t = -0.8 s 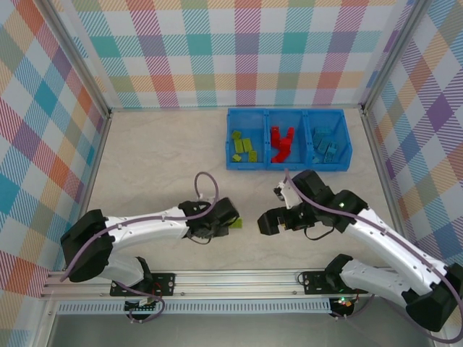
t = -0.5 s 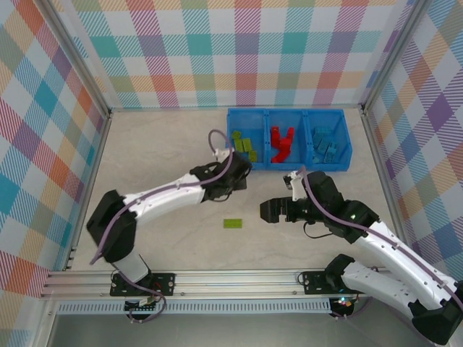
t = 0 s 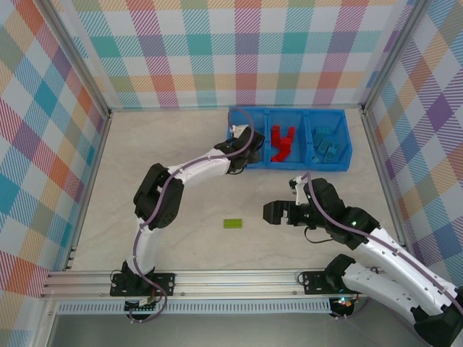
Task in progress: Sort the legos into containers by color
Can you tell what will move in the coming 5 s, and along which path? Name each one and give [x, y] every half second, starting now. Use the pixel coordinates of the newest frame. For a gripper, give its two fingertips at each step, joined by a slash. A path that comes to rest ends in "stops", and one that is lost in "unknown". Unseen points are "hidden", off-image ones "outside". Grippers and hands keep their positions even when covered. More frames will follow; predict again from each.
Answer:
long green lego brick: [233, 223] [233, 223] hidden hidden hidden hidden hidden hidden [253, 136] stops
robot's left gripper: [241, 152]/[252, 151] [230, 153]/[248, 151] [210, 211]/[237, 213] [218, 220]/[244, 224] [224, 224]/[240, 225] [225, 214]/[240, 215] [244, 143]/[259, 142] [241, 127]/[263, 126] [185, 157]/[213, 157] [150, 183]/[179, 185] [135, 185]/[162, 183]
robot's right gripper: [263, 211]/[284, 210] [261, 210]/[282, 211] [261, 209]/[283, 209] [264, 211]/[285, 211] [266, 213]/[288, 214] [270, 213]/[292, 214] [277, 207]/[299, 210] [279, 208]/[301, 211] [309, 182]/[335, 190] [310, 171]/[334, 175] [301, 164]/[324, 164]

